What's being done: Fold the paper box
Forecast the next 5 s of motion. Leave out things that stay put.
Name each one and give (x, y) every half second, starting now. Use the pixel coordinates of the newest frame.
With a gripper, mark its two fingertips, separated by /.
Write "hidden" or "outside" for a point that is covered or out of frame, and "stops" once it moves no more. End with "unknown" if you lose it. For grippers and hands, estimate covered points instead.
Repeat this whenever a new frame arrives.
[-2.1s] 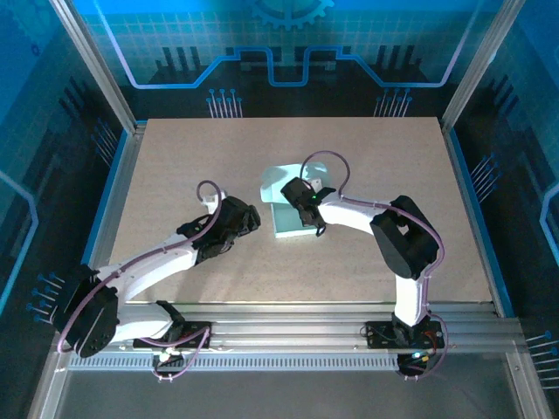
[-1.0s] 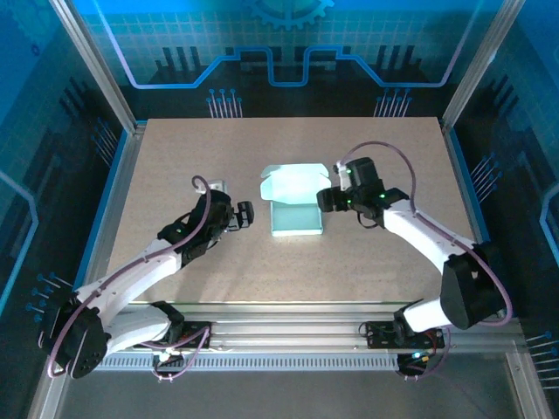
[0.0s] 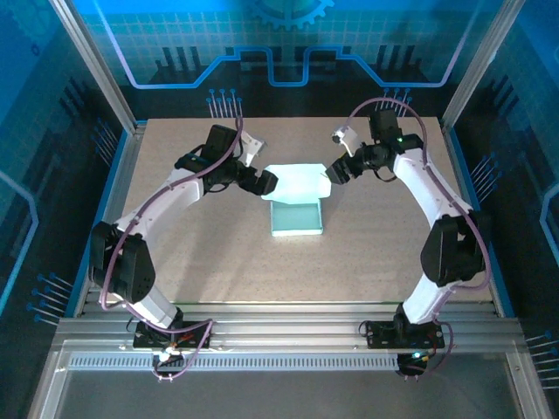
robot's left gripper: (249, 169)/(273, 181) (241, 176)/(265, 184) (240, 179)/(264, 186) (242, 180)/(265, 187) (255, 173)/(270, 182) (262, 181)/(268, 185) (263, 183)/(265, 185) (266, 184)/(266, 184) (275, 182)/(275, 182) (282, 176)/(283, 176) (281, 175)/(281, 175)
robot's right gripper: (327, 173)/(340, 161) (319, 177)/(326, 168) (320, 183)/(322, 180) (322, 184)/(322, 183) (319, 182)/(319, 182) (320, 183)/(320, 182) (320, 182)/(320, 182) (321, 179)/(321, 179) (328, 180)/(329, 179) (334, 174)/(334, 174) (331, 172)/(332, 172)

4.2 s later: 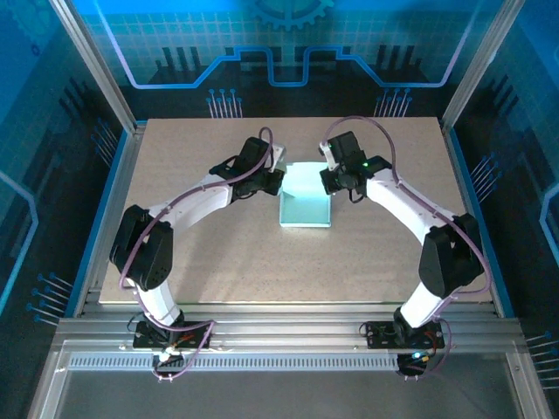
mint green paper box: (305, 196) (304, 195) (303, 194) (302, 195) (299, 199) (300, 202) (301, 204) (303, 206) stops
robot's left gripper: (278, 178)/(278, 178) (285, 177)/(285, 177) (280, 174)/(280, 174) (279, 179)/(280, 179) (275, 185)/(276, 185) (275, 191)/(275, 191) (277, 195)/(278, 195) (277, 200)/(278, 200) stops
robot's right gripper: (331, 177)/(332, 177) (335, 172)/(336, 171) (329, 175)/(330, 175) (327, 180)/(328, 180) (323, 185)/(323, 185) (322, 190)/(323, 190) (325, 196)/(325, 196) (321, 201)/(326, 201) (310, 207)/(333, 204) (325, 215)/(353, 208) (329, 175)/(356, 174)

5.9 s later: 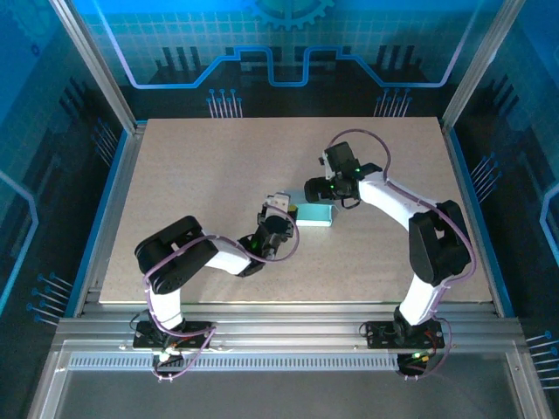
robot's left gripper: (276, 202)/(290, 205) (263, 216)/(291, 227) (247, 212)/(277, 223) (240, 187)/(267, 189) (269, 199)/(289, 198) (272, 210)/(285, 209) (274, 214)/(283, 213) (277, 214)/(283, 213) stops
robot's right gripper: (311, 193)/(336, 190) (311, 191)/(336, 189) (310, 193)/(335, 190) (306, 197)/(331, 195) (306, 205)/(330, 203) (310, 211)/(334, 210) (312, 215)/(334, 217) (312, 210)/(329, 218) (314, 210)/(329, 220) (317, 206)/(328, 218) (325, 208)/(337, 221)

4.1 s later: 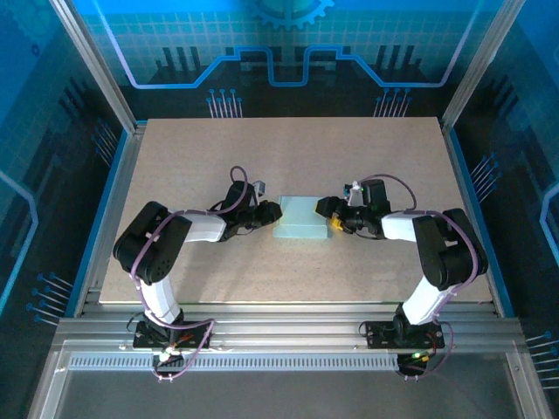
mint green paper box: (302, 216) (302, 216) (302, 215) (301, 215) (300, 213) (301, 211) (306, 206) (313, 197) (316, 194) (311, 200) (308, 203)
robot's left gripper: (275, 214)/(280, 213) (276, 213)/(279, 211) (275, 213)/(279, 211) (275, 213)/(278, 211) (274, 212)/(278, 211) (270, 214)/(277, 211) (249, 210)/(270, 209) (247, 193)/(269, 213) (270, 194)/(282, 220) (274, 196)/(282, 217) (278, 201)/(284, 216)
robot's right gripper: (315, 209)/(329, 220) (318, 206)/(329, 218) (325, 208)/(338, 220) (322, 208)/(332, 221) (315, 207)/(321, 216) (316, 209)/(320, 215) (322, 203)/(326, 209) (333, 192)/(336, 199) (337, 188)/(339, 194) (326, 196)/(328, 202) (325, 197)/(327, 204)

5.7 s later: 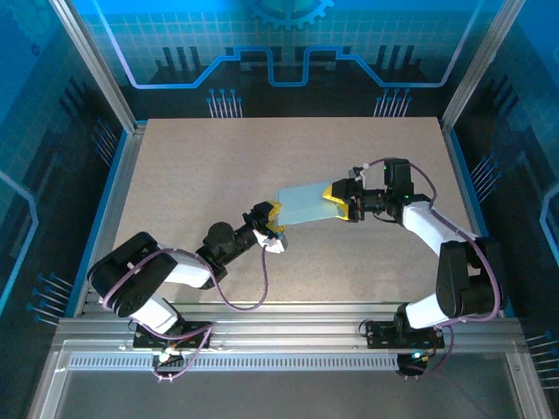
mint green paper box: (308, 203) (307, 218) (303, 223) stops
robot's left gripper: (280, 206)/(285, 216) (283, 218)/(287, 230) (280, 222)/(284, 234) (280, 229)/(283, 241) (281, 229)/(283, 241) (280, 230)/(283, 242) (281, 231)/(284, 242) (283, 228)/(287, 239) (285, 225)/(288, 235) (285, 224)/(289, 236) (278, 215)/(289, 241)
robot's right gripper: (324, 195)/(328, 208) (344, 184)/(356, 191) (342, 208)/(363, 199) (335, 218)/(342, 212) (331, 218)/(337, 212) (331, 219)/(332, 219) (331, 218)/(332, 218) (334, 215)/(334, 215) stops

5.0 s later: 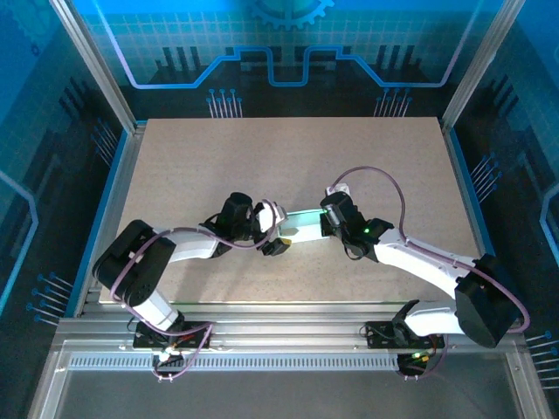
robot's left gripper: (278, 216)/(290, 241) (263, 209)/(282, 231) (251, 208)/(273, 219) (259, 211)/(273, 219) (270, 215)/(276, 218) (273, 216)/(277, 218) (275, 217)/(276, 217) (276, 216)/(276, 216) (279, 212)/(279, 212) stops

